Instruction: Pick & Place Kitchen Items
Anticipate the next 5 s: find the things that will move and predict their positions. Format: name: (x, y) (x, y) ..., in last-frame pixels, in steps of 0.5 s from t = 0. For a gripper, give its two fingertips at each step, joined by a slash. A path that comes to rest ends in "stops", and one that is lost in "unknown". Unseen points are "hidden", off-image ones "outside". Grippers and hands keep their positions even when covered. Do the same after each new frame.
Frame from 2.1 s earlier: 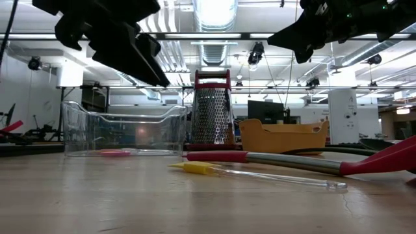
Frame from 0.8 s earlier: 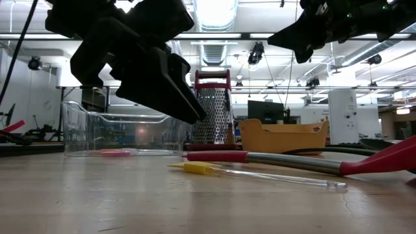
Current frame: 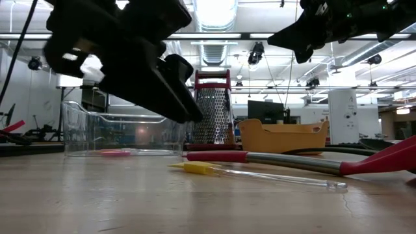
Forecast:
yellow spatula with clear handle: (248, 175) (248, 175) (249, 175) (247, 166) (245, 162) (248, 170) (248, 170) (248, 170) (245, 171) (232, 173) (218, 174)
robot's left gripper: (201, 114)/(188, 114) (198, 140)/(185, 146) (203, 160)/(188, 171) (195, 170)/(186, 173) (192, 165)/(192, 166) (213, 145)/(208, 146) (219, 163)/(206, 173) (202, 221)/(194, 231) (207, 182)/(206, 182) (180, 128)/(180, 128) (171, 151)/(163, 155)

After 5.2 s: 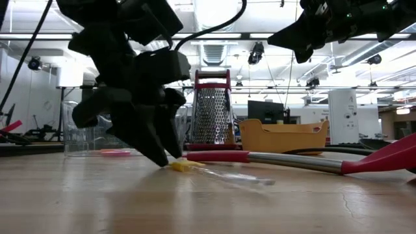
yellow spatula with clear handle: (213, 174) (213, 166) (231, 167) (237, 172) (237, 172) (238, 170) (238, 164) (239, 158) (240, 158) (243, 170) (243, 173)
robot's left gripper: (180, 151)/(167, 159) (189, 158)/(171, 168) (159, 169)/(138, 169) (180, 138)/(163, 140) (188, 143)/(176, 144) (189, 147)/(175, 148) (192, 165)/(178, 169) (174, 173)/(173, 174) (177, 165)/(176, 165) (197, 130)/(196, 130) (239, 141)/(226, 145)

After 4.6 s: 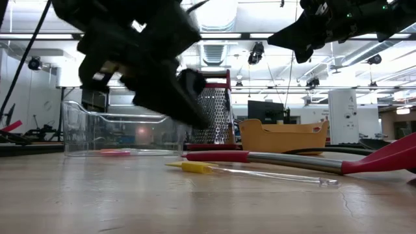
yellow spatula with clear handle: (243, 173) (243, 173) (237, 171) (229, 169) (218, 168) (209, 167) (209, 167) (210, 164) (211, 154) (213, 158) (214, 157)
robot's left gripper: (207, 122)/(204, 122) (239, 153)/(227, 159) (230, 210)/(229, 212) (222, 166)/(221, 166) (190, 133)/(189, 133) (184, 140)/(173, 145) (179, 152)/(163, 162) (173, 163)/(160, 167) (160, 179)/(158, 180) (159, 184)/(159, 184) (167, 161)/(167, 161)

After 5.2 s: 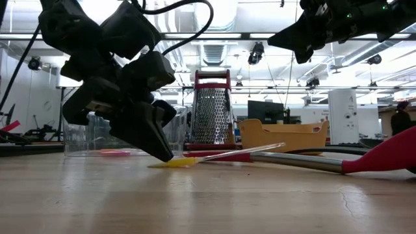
yellow spatula with clear handle: (214, 157) (217, 156) (218, 156) (218, 156) (218, 156) (218, 156) (218, 156) (217, 153) (217, 142) (215, 135) (210, 123)
red spoon with steel handle: (324, 159) (324, 159) (324, 159) (324, 159) (324, 159) (323, 159) (322, 159) (322, 159) (320, 159) (317, 159) (316, 159)
robot's left gripper: (171, 157)/(171, 157) (177, 153)/(177, 153) (199, 129)/(199, 129) (246, 106)/(248, 103) (271, 141)/(275, 147) (267, 149)/(270, 157) (267, 149)/(269, 154) (269, 139)/(270, 143) (266, 141)/(267, 143) (266, 142)/(266, 143) (264, 128)/(264, 128)

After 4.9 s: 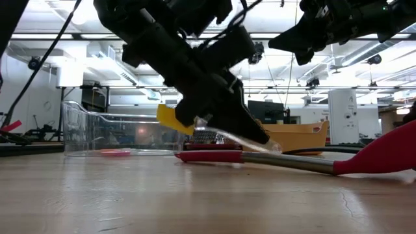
yellow spatula with clear handle: (215, 131) (190, 92) (147, 72) (131, 99) (128, 113) (129, 136) (130, 150) stops
red spoon with steel handle: (316, 159) (316, 159) (316, 159) (316, 159) (316, 159) (316, 159) (316, 159) (316, 159) (314, 158) (302, 153) (271, 122)
robot's left gripper: (265, 134)/(265, 134) (241, 99)/(241, 99) (185, 61)/(185, 61) (163, 93)/(164, 93) (160, 104)/(161, 104) (162, 97)/(163, 97) (174, 80)/(171, 76) (221, 110)/(216, 110) (259, 142)/(253, 147) (257, 162)/(254, 166) (230, 146)/(226, 148)

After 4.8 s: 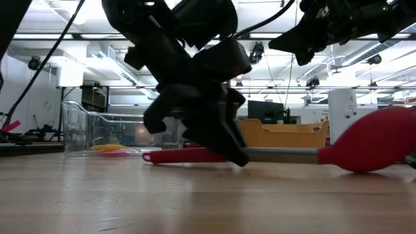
red spoon with steel handle: (296, 151) (233, 78) hidden (40, 1) hidden hidden hidden hidden hidden hidden hidden
robot's left gripper: (248, 155)/(245, 157) (182, 80)/(176, 82) outside outside outside outside outside outside outside outside outside
robot's right gripper: (268, 47)/(268, 47) (269, 49)/(269, 49) (269, 49)/(269, 49) (269, 49)/(269, 49) (269, 50)/(269, 50) (263, 24)/(263, 24) outside outside outside outside outside

